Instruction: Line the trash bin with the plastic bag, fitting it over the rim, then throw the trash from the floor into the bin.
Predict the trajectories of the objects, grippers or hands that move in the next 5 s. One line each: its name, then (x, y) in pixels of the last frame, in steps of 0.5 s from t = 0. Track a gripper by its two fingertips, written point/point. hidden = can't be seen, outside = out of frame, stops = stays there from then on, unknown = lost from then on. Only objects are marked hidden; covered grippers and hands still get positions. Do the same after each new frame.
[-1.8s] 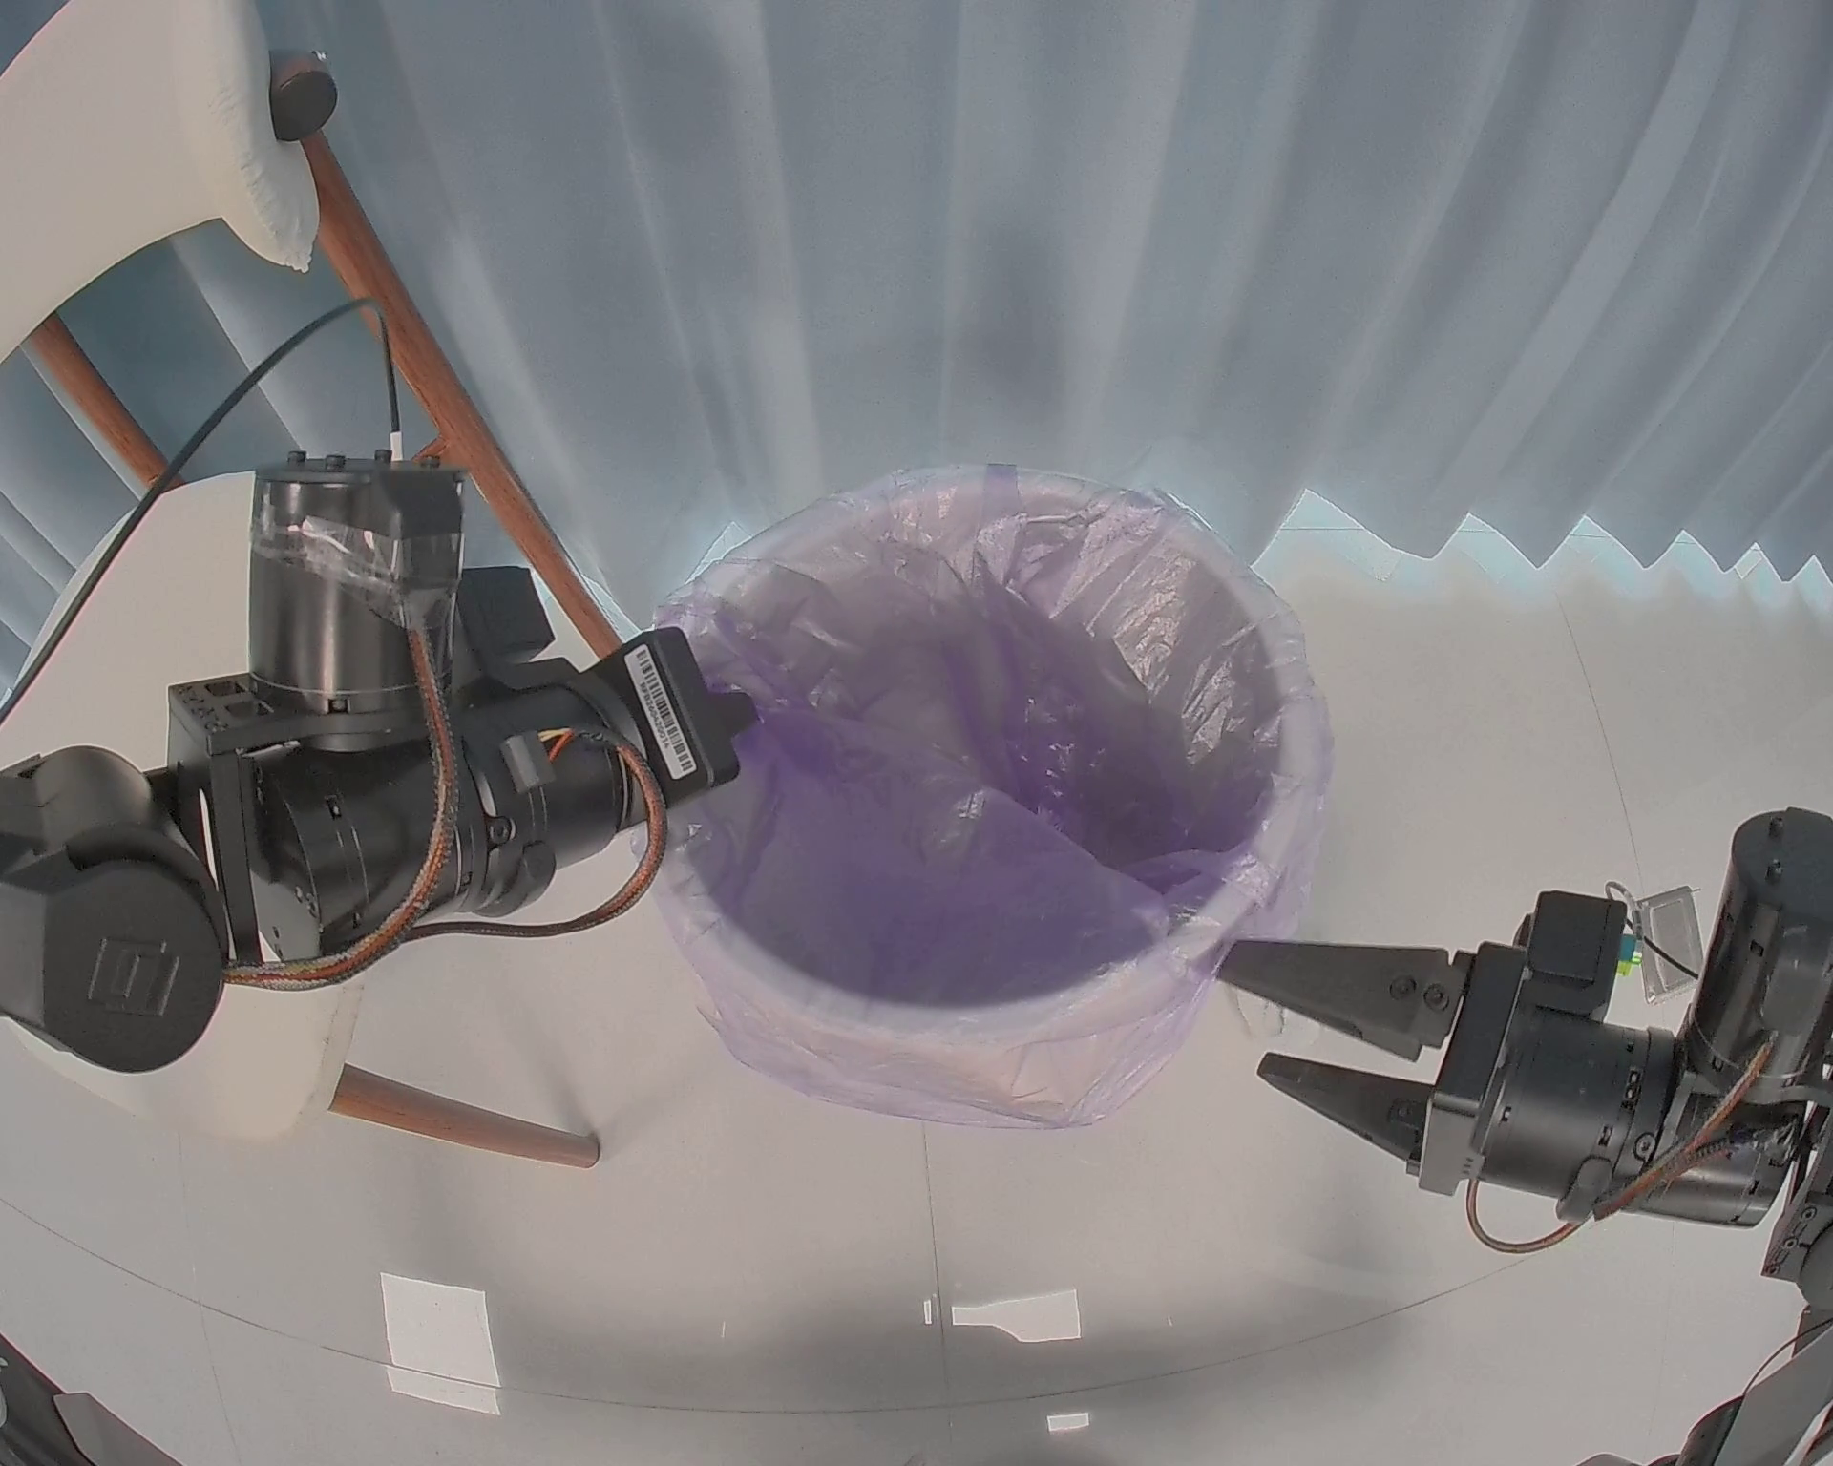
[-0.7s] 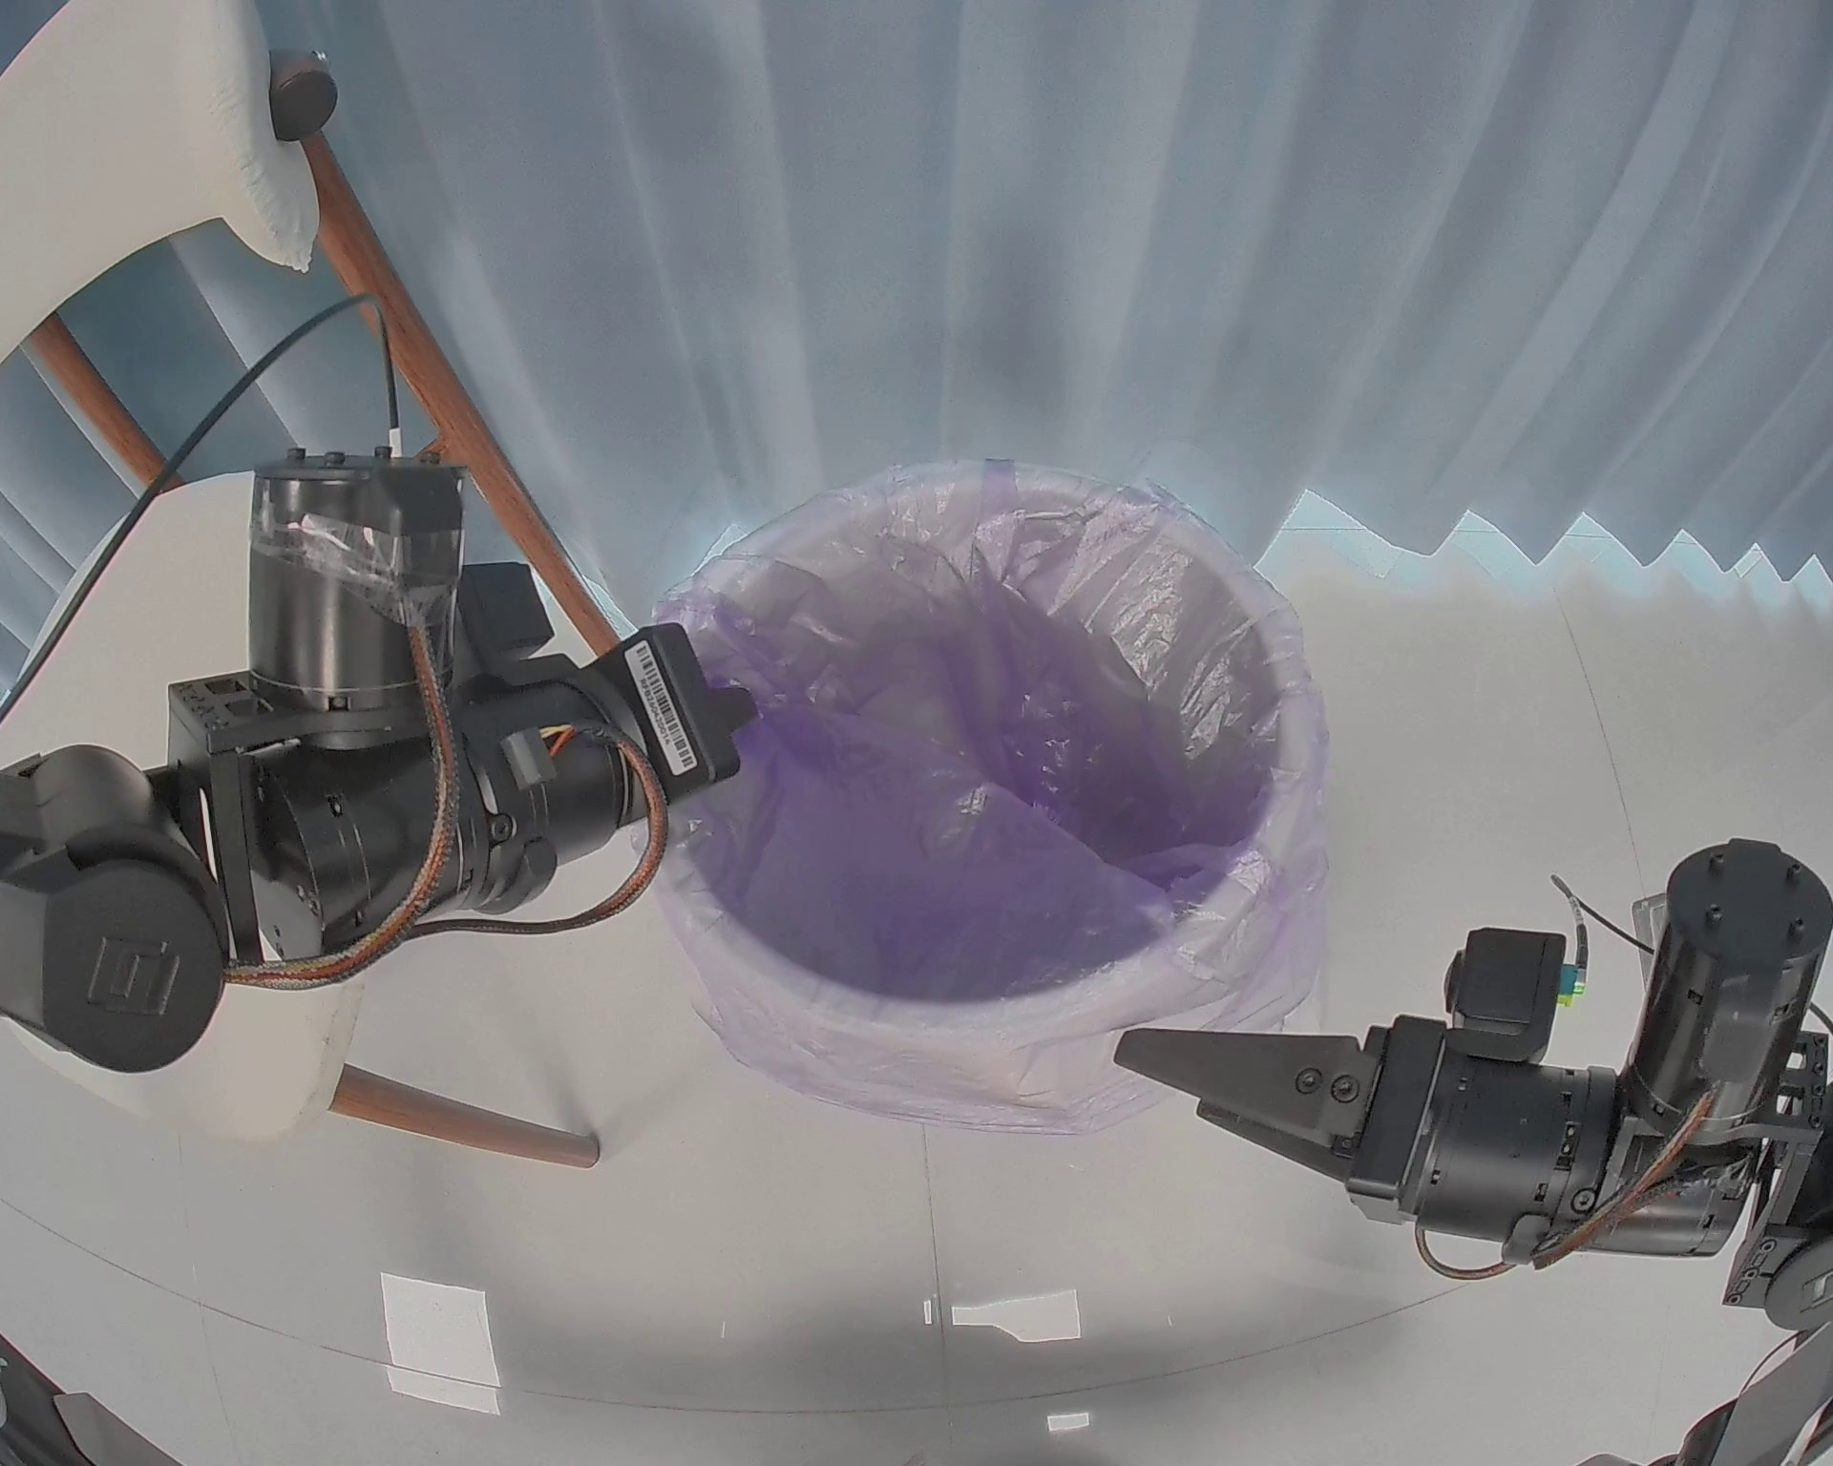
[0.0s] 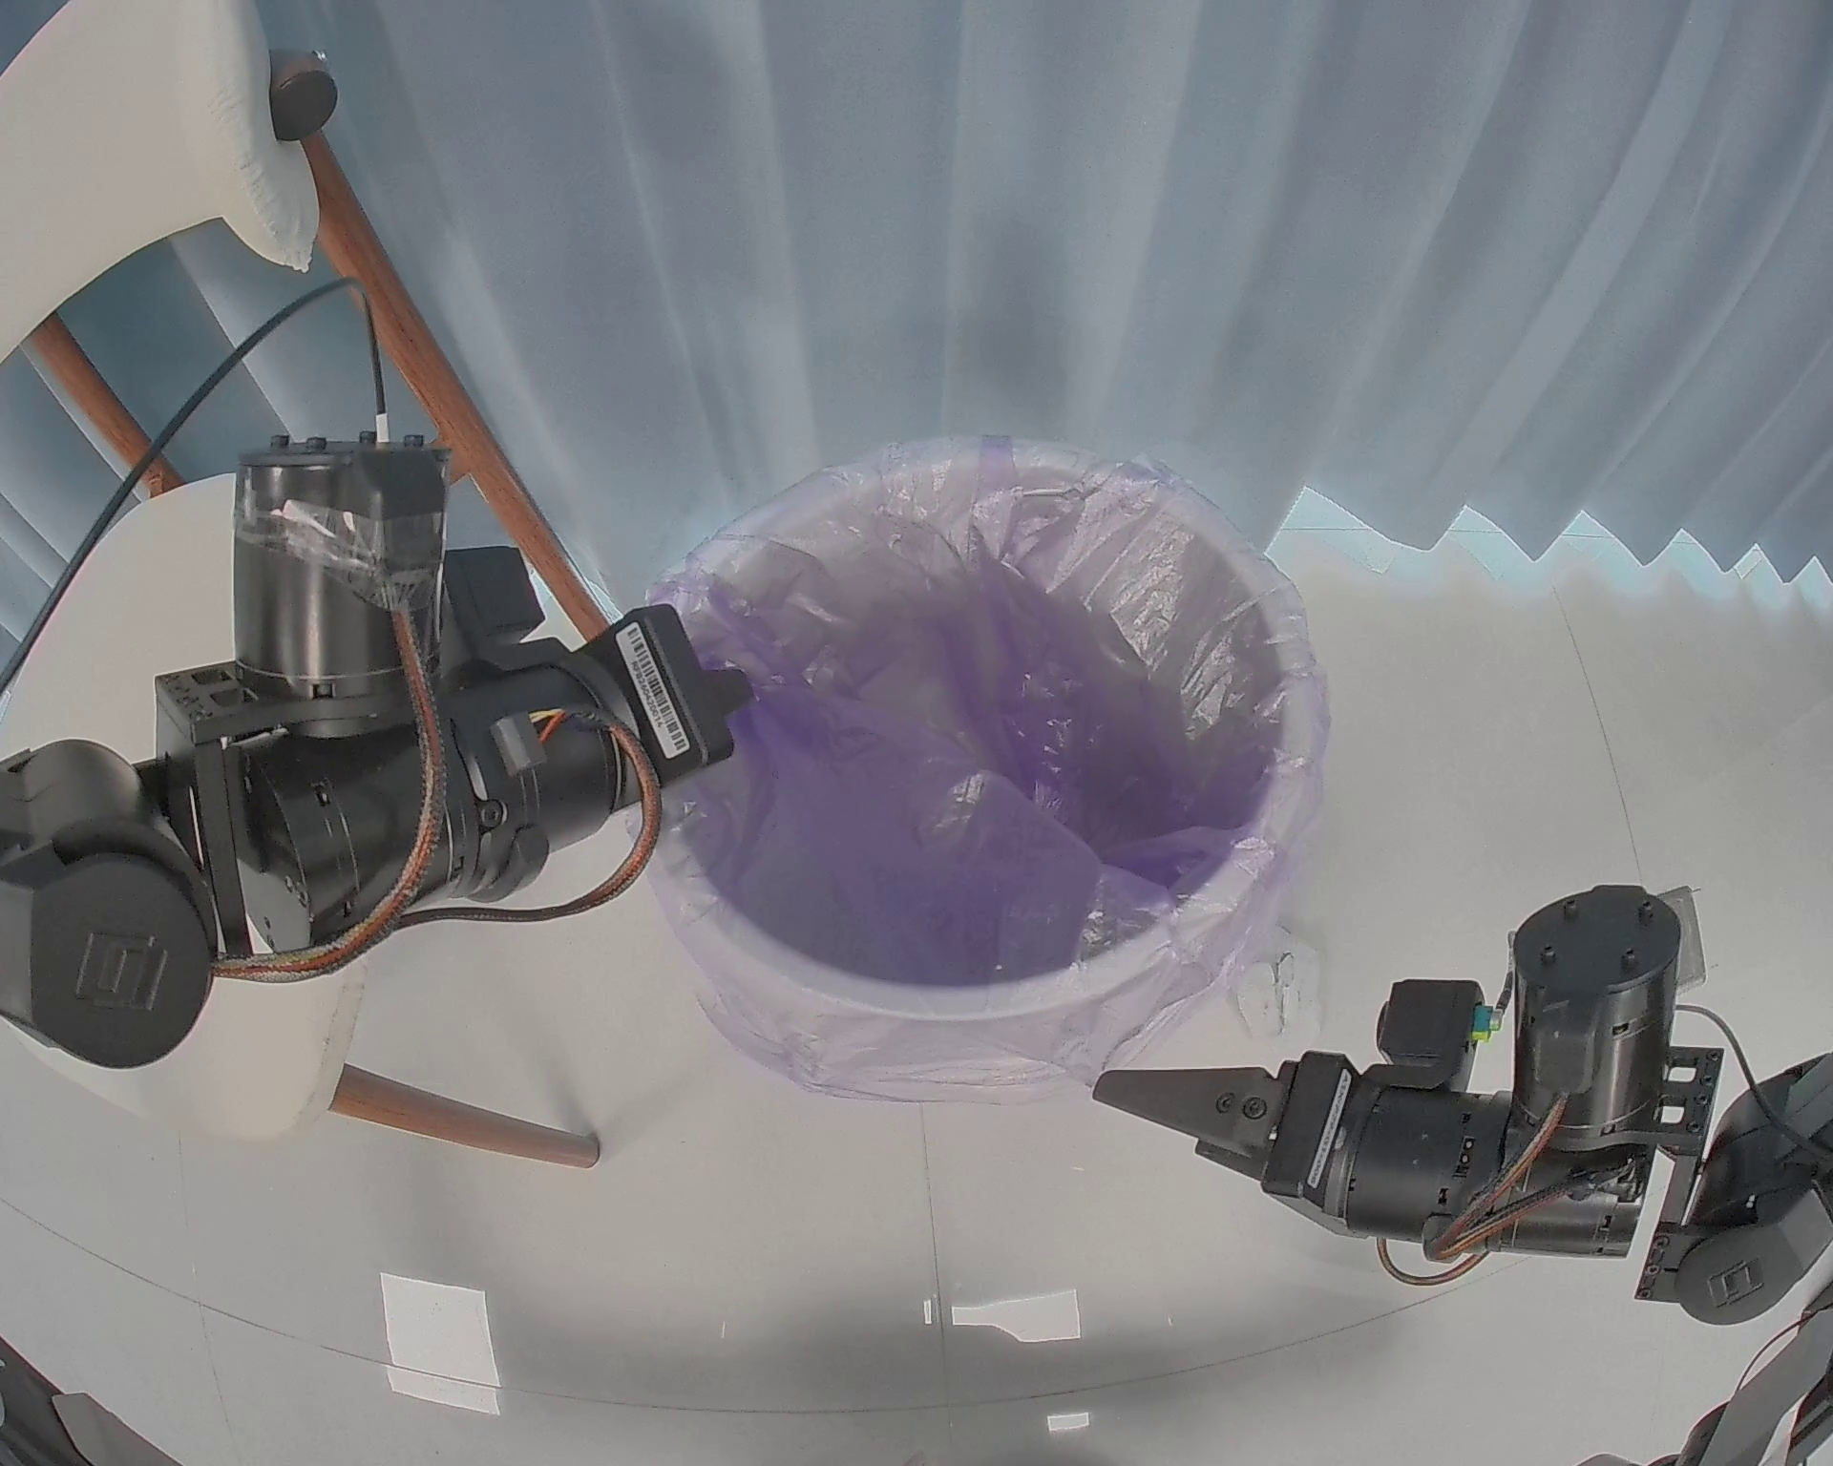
white trash bin: (985, 759) (988, 744) (945, 805) (897, 865) (893, 912) (894, 958) (909, 998) (924, 1037) (939, 1079) (939, 1097) (899, 1034)
purple plastic bag: (985, 767) (988, 750) (945, 811) (897, 871) (892, 915) (890, 958) (899, 993) (909, 1028) (916, 1065) (925, 1085) (888, 1028)
robot's left gripper: (726, 704)/(746, 693) (726, 686)/(747, 674) (710, 702)/(732, 693) (659, 796)/(679, 788) (657, 844)/(678, 838) (670, 842)/(692, 842) (695, 871)/(717, 873) (681, 891)/(704, 894) (586, 899)/(754, 923) (520, 908)/(680, 922) (435, 877)/(578, 863)
robot's right gripper: (1109, 1097)/(1208, 1154) (1103, 1126)/(1201, 1178) (1276, 1100)/(1349, 1148) (1506, 965)/(1550, 1048) (1533, 859)/(1563, 953) (1284, 908)/(1400, 938) (1109, 988)/(1265, 967) (1144, 1010)/(1169, 1006) (1140, 996)/(1166, 991) (1117, 959)/(1140, 951) (1051, 902)/(1070, 896)

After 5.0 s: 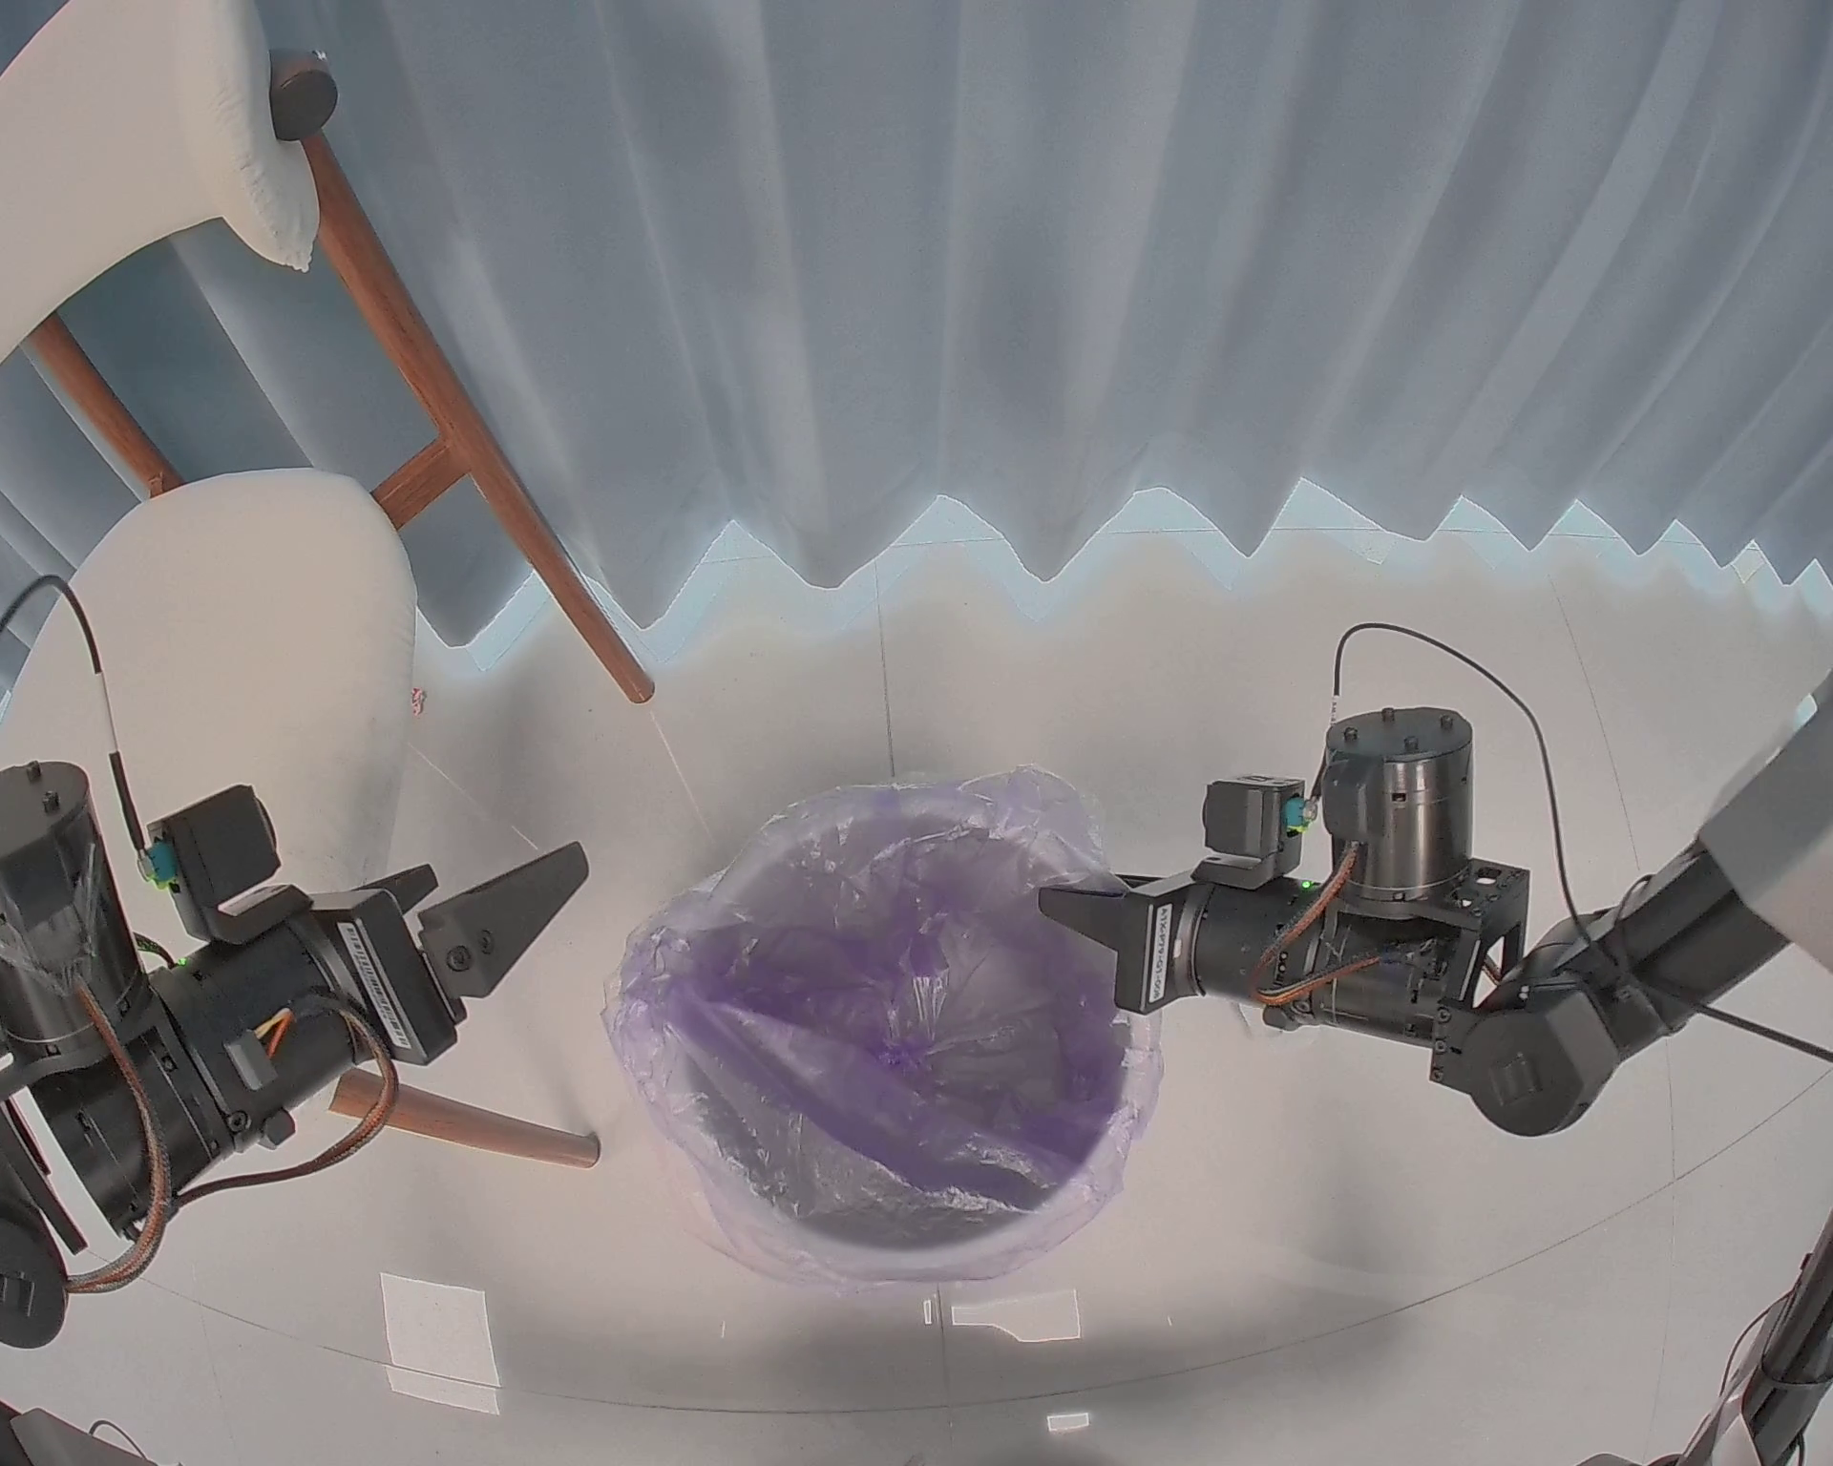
white trash bin: (899, 1034) (926, 1005) (948, 982) (951, 985) (951, 985) (874, 928) (874, 925) (878, 920) stops
purple plastic bag: (888, 1028) (913, 999) (934, 977) (936, 981) (936, 982) (868, 928) (862, 922) (869, 918) stops
crumpled white paper: (1272, 982) (1272, 982) (1272, 982) (1272, 982) (1272, 982) (1217, 945) stops
robot's left gripper: (435, 877)/(578, 863) (334, 842)/(457, 805) (307, 851)/(413, 820) (394, 862)/(511, 840) (601, 936)/(705, 865) (624, 1069)/(723, 995) (561, 1068)/(639, 983) (582, 1102)/(652, 1014) (632, 1035)/(692, 945) (662, 989)/(697, 937) (652, 983)/(656, 979)
robot's right gripper: (1051, 902)/(1070, 896) (1078, 880)/(1095, 877) (1061, 871)/(1123, 865) (1174, 862)/(1269, 860) (1418, 818)/(1501, 856) (1493, 844)/(1571, 886) (1498, 867)/(1577, 909) (1498, 875)/(1576, 918) (1510, 881)/(1584, 927) (1522, 871)/(1595, 916) (1523, 868)/(1596, 913)

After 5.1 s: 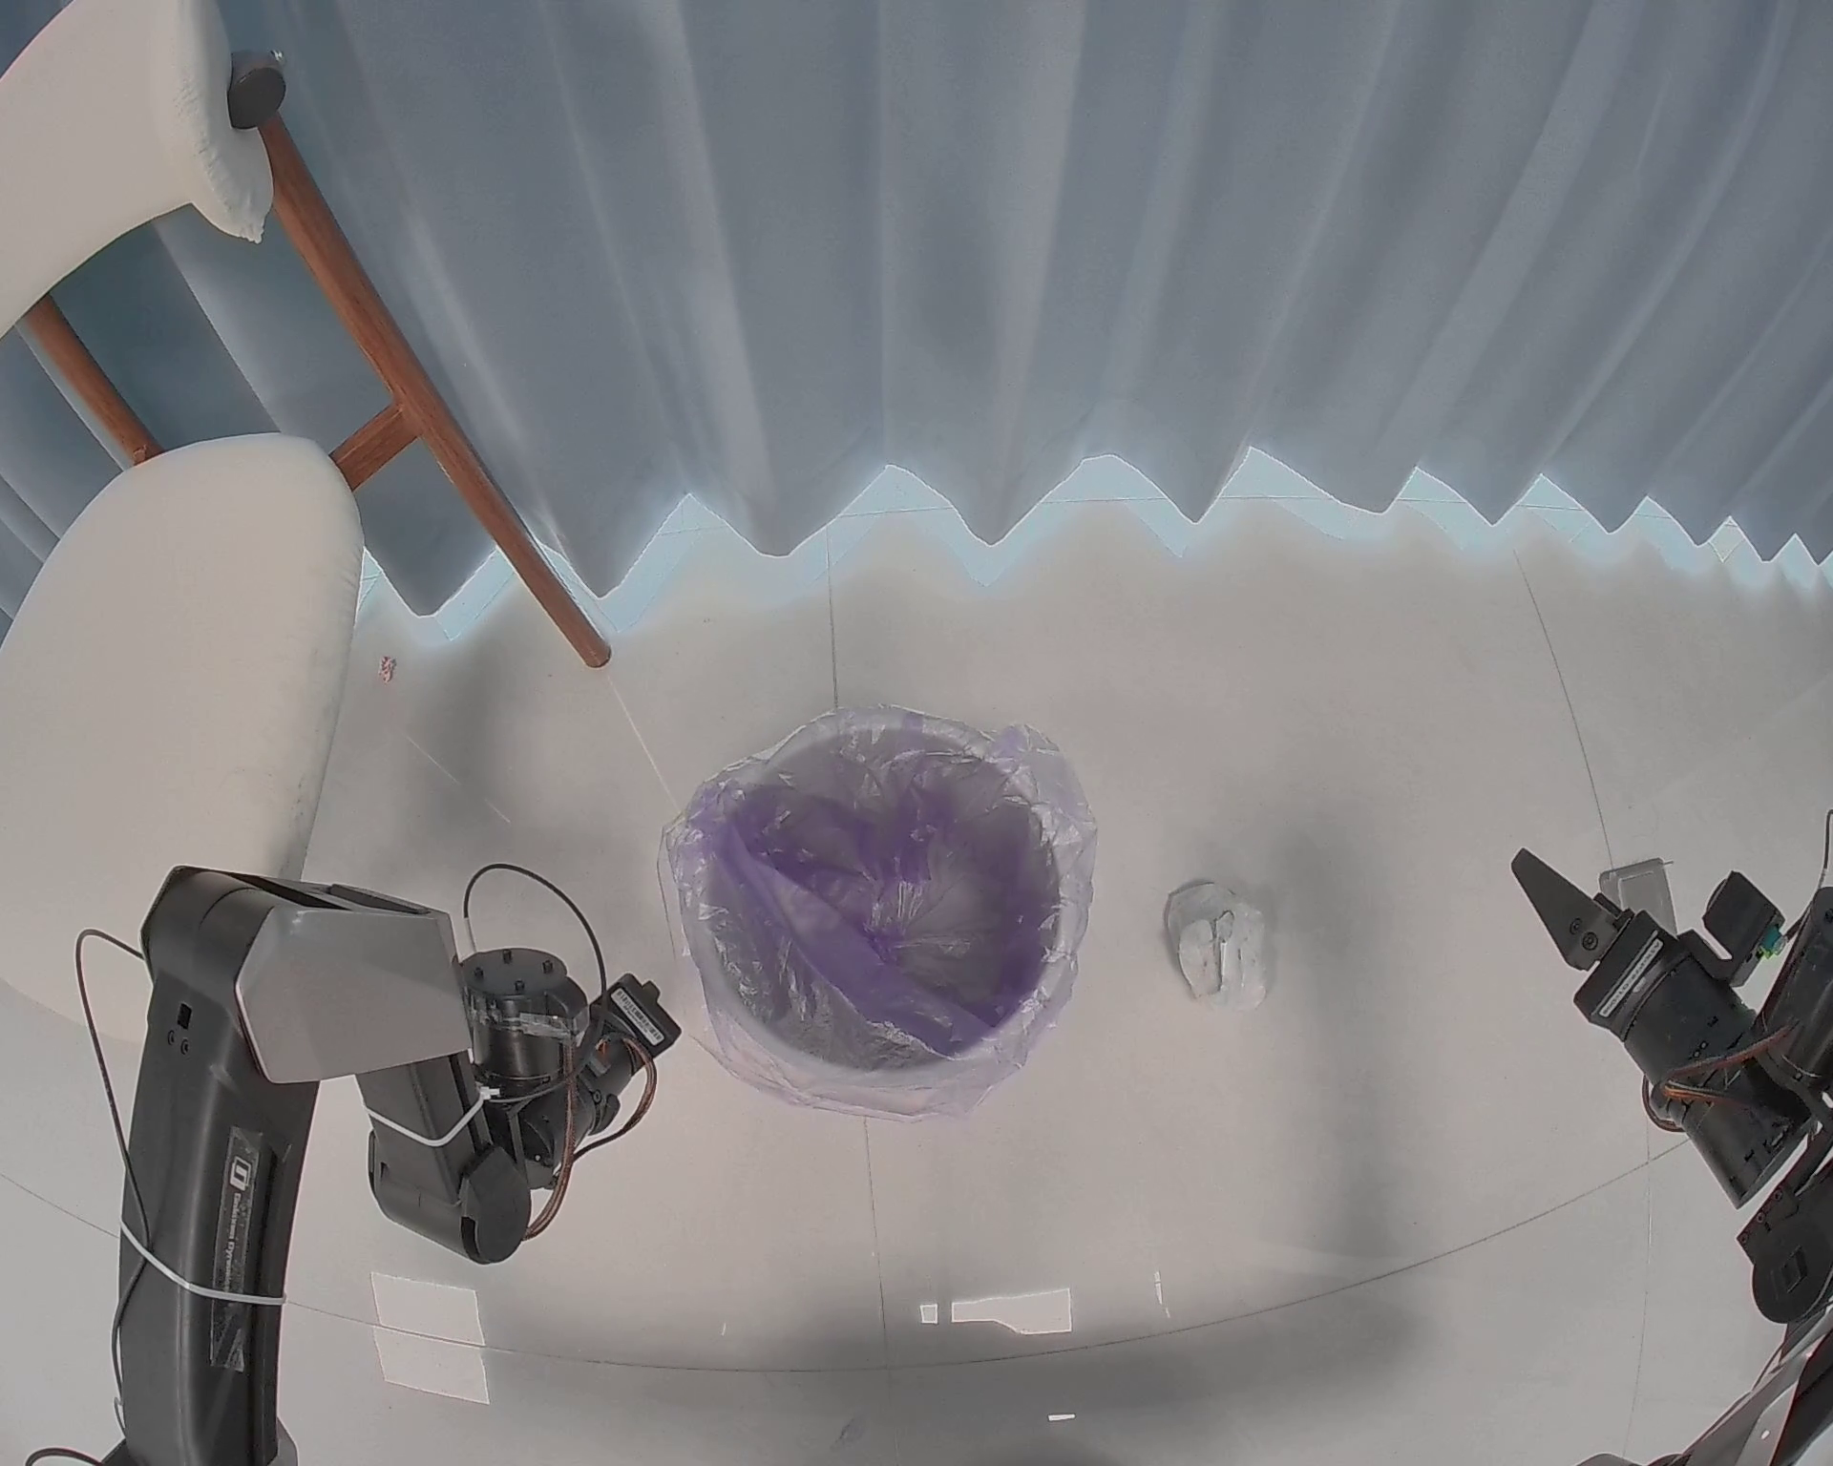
robot's left gripper: (649, 995)/(653, 992) (631, 998)/(634, 994) (618, 992)/(659, 901) (674, 949)/(712, 866) (701, 929)/(704, 925) (693, 951)/(697, 948) (680, 964)/(684, 961) (642, 979)/(715, 920) (586, 1082)/(665, 1013) (719, 1177)/(821, 1124) (750, 1169)/(852, 1118)

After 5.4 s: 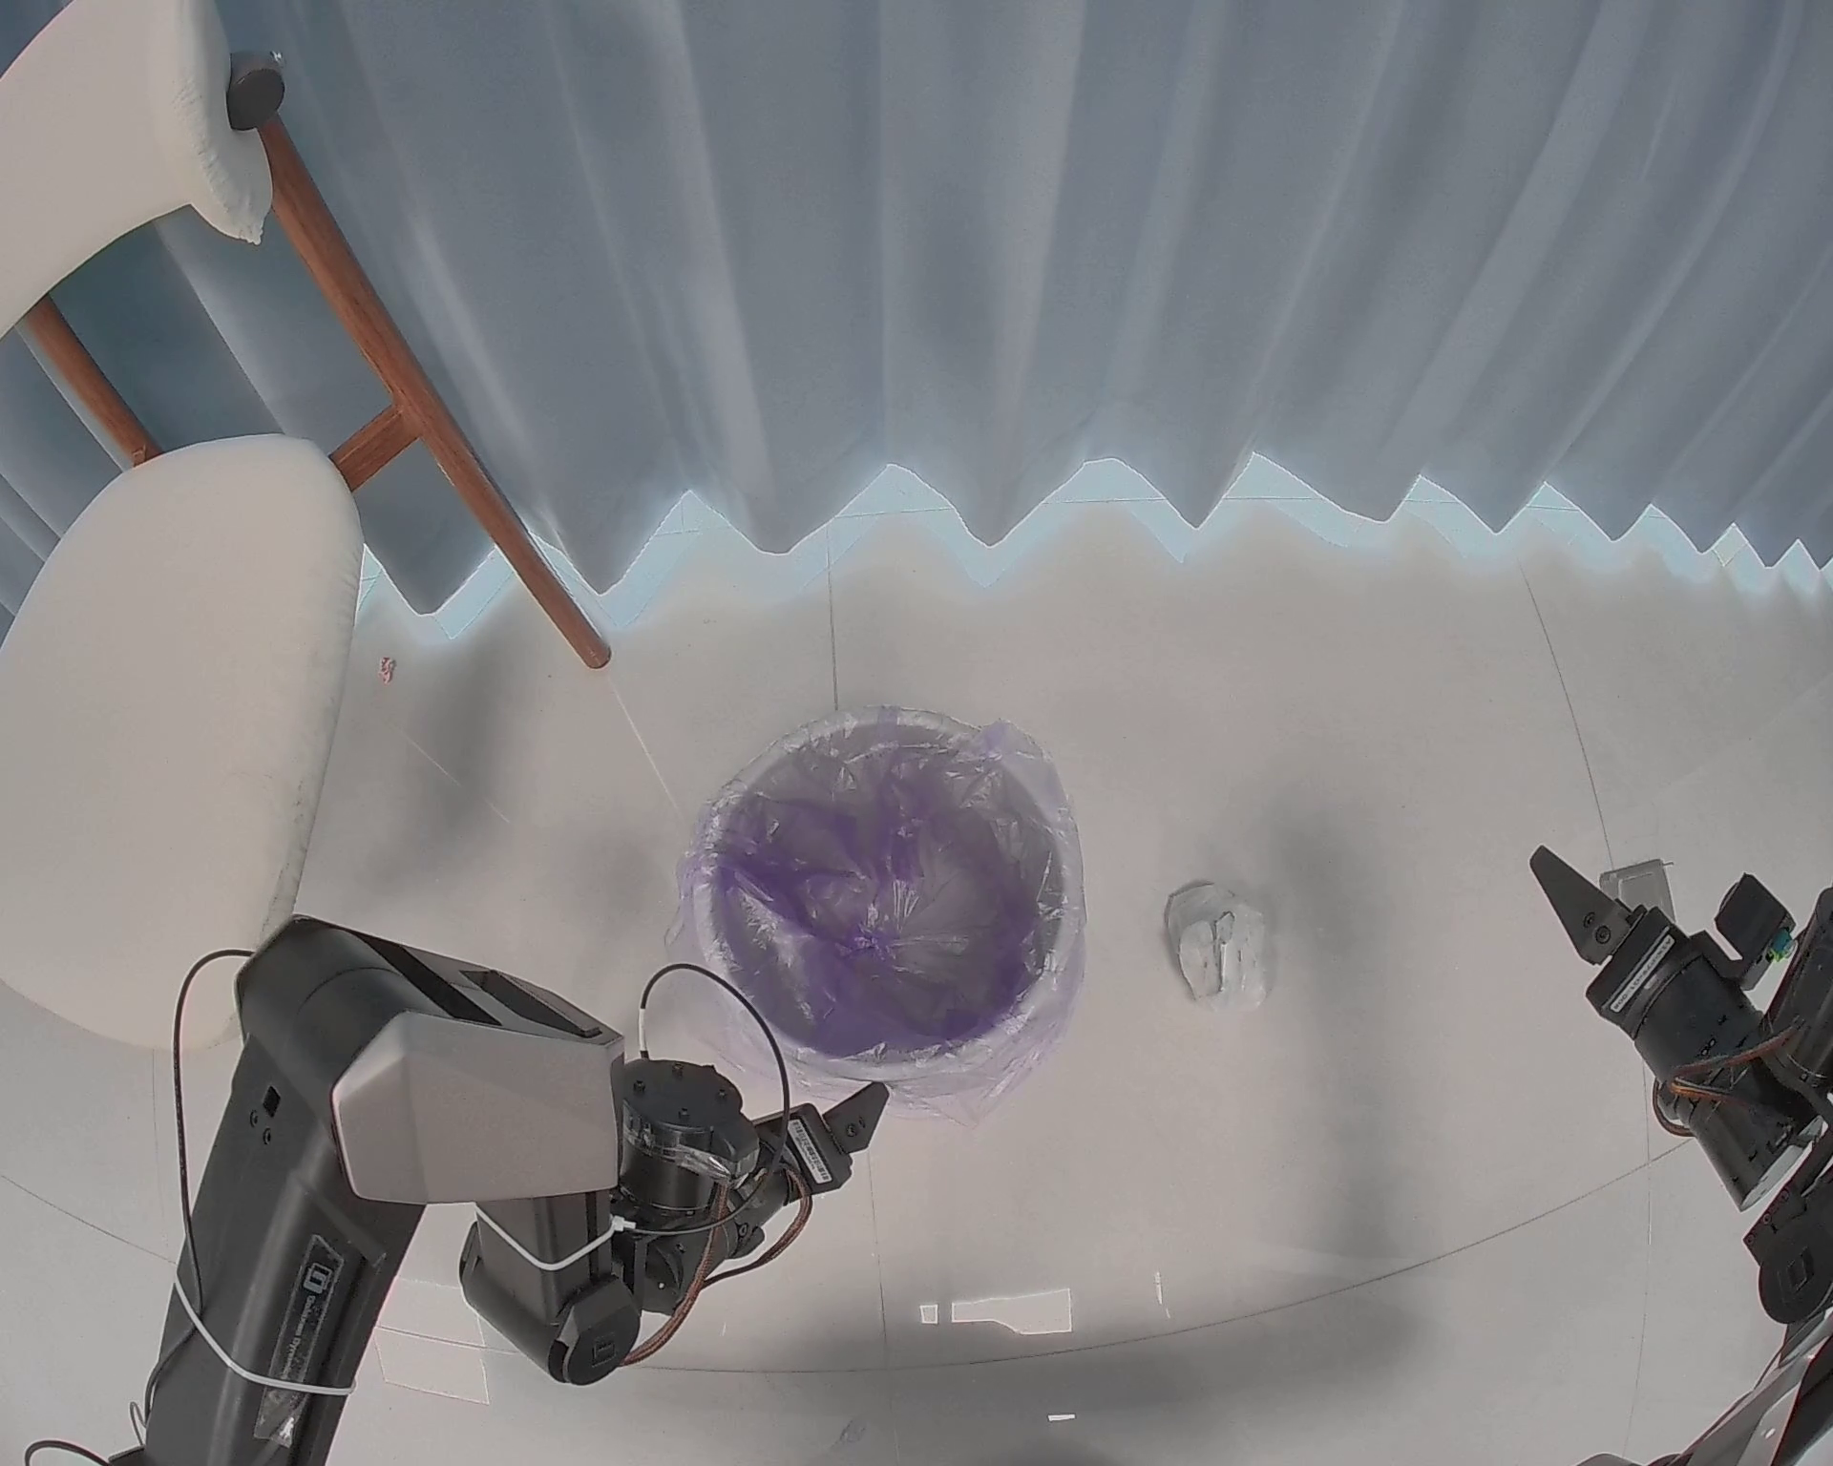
crumpled white paper: (1217, 945) (1217, 945) (1217, 945) (1217, 945) (1217, 945) (1217, 945) (1217, 945) (1217, 945) (1217, 945) (1212, 945) (1242, 910)
robot's left gripper: (768, 1126)/(877, 1092) (751, 1168)/(866, 1138) (755, 1143)/(871, 1110) (744, 1100)/(856, 1044) (593, 1031)/(657, 936) (355, 912)/(338, 817) (272, 917)/(288, 829) (195, 895)/(261, 846) (84, 947)/(174, 932) (99, 1212)/(216, 1252) (98, 1223)/(236, 1314)
robot's right gripper: (1541, 865)/(1613, 919) (1540, 866)/(1613, 919) (1542, 875)/(1614, 928) (1540, 888)/(1612, 943) (1492, 973)/(1569, 1017) (1378, 1098)/(1466, 1118) (1291, 1061)/(1382, 1079) (1250, 983)/(1347, 991) (1204, 945)/(1302, 947) (1195, 949)/(1239, 949) (1239, 928)/(1248, 929)

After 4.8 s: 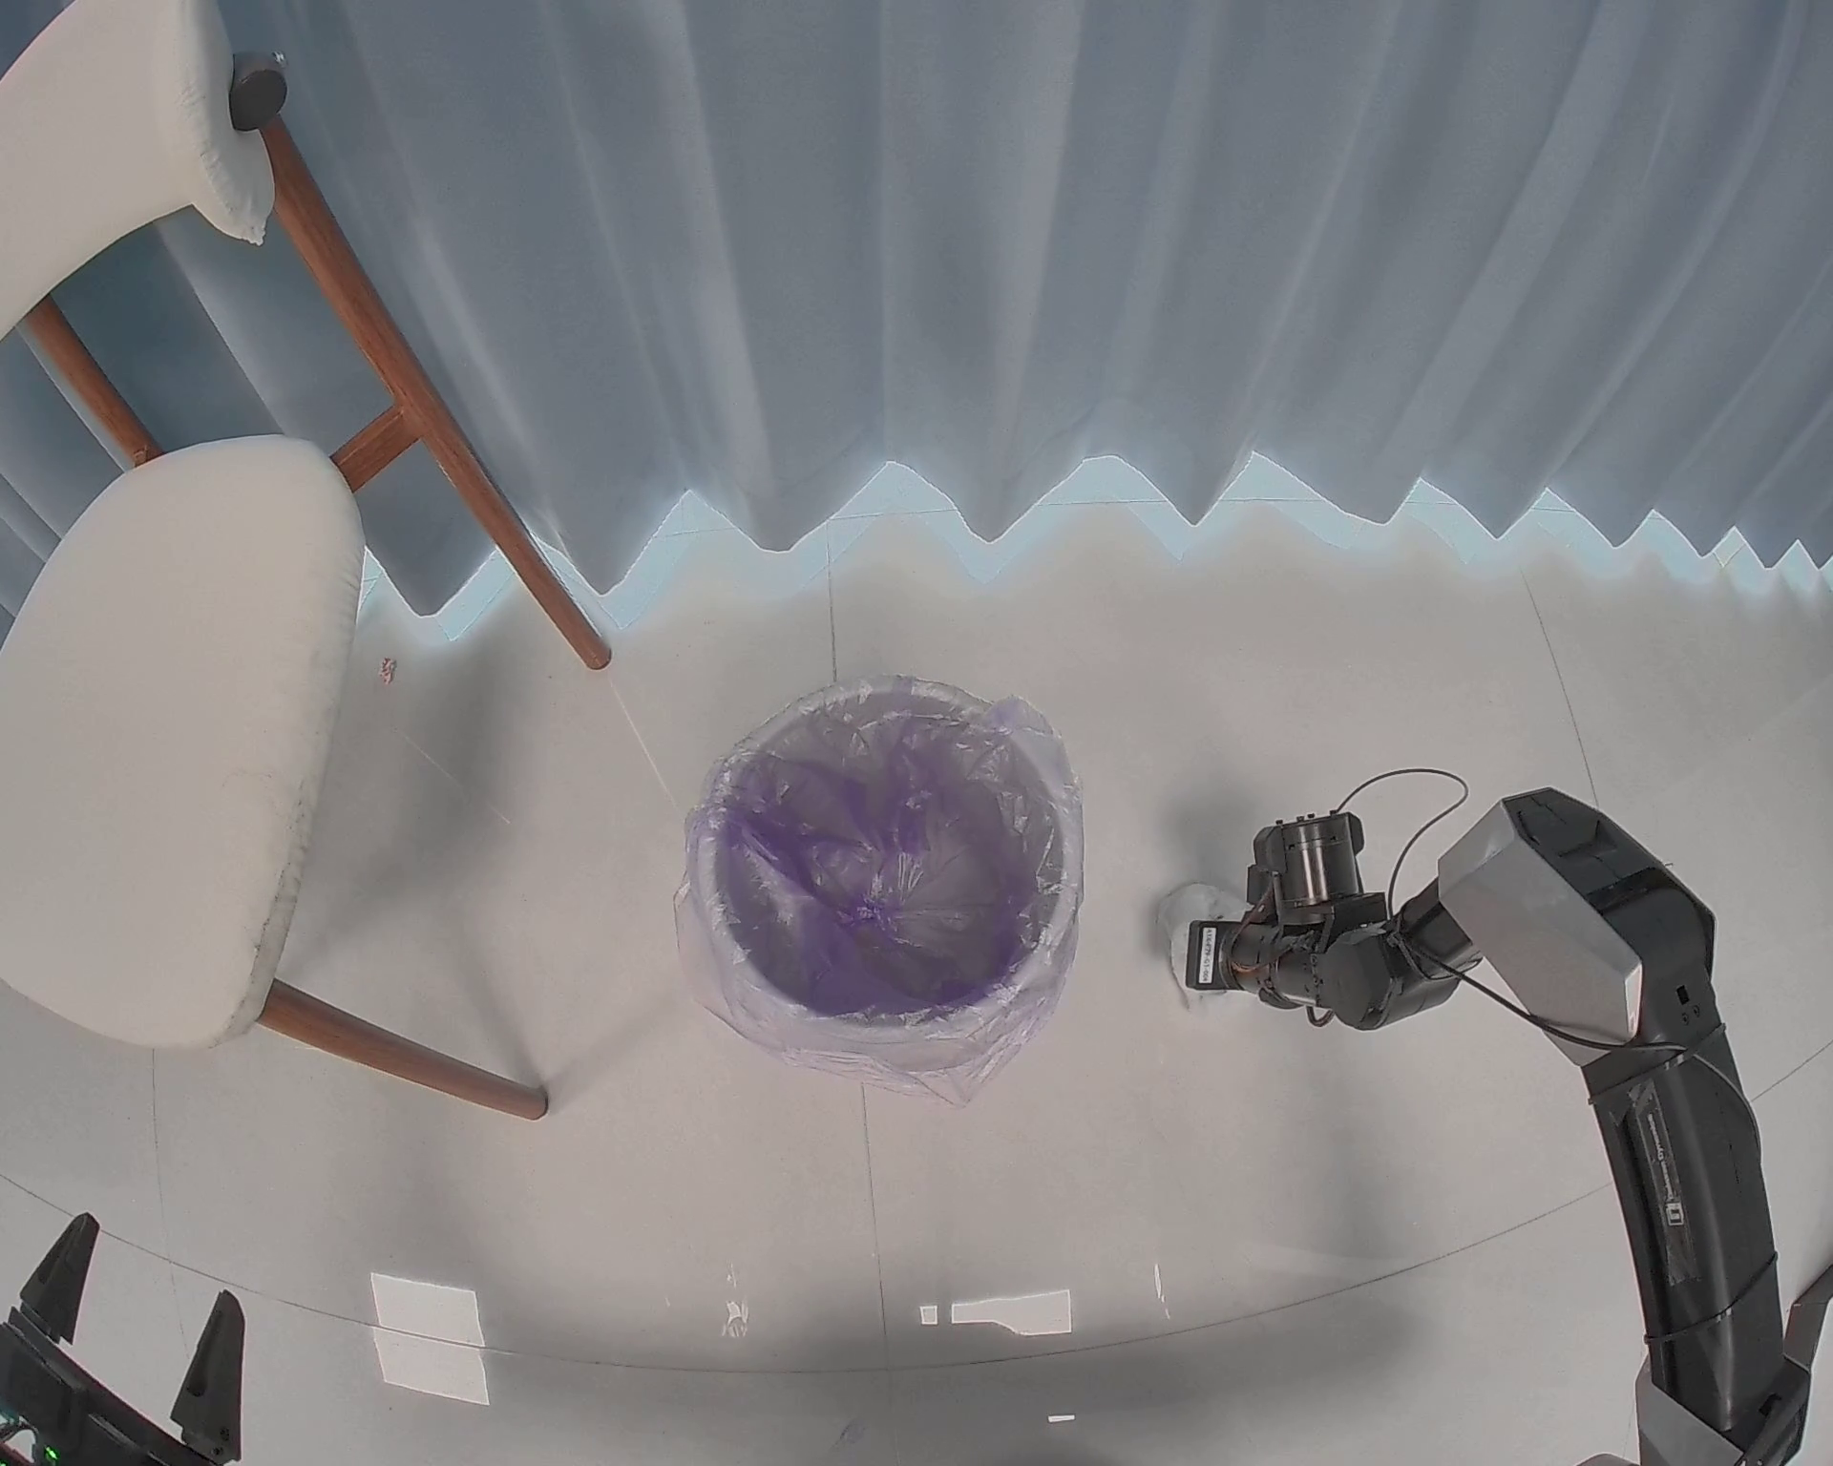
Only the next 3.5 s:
crumpled white paper: (1209, 945) (1292, 859) (1209, 805) (1016, 786) (934, 858) (929, 911) stops
robot's right gripper: (1211, 949)/(1220, 949) (1290, 856)/(1300, 858) (1222, 800)/(1234, 803) (1001, 775)/(1013, 777) (880, 784)/(996, 795) (1082, 595)/(1207, 646) (1600, 673)/(1676, 711) (1741, 1128)/(1820, 1080)

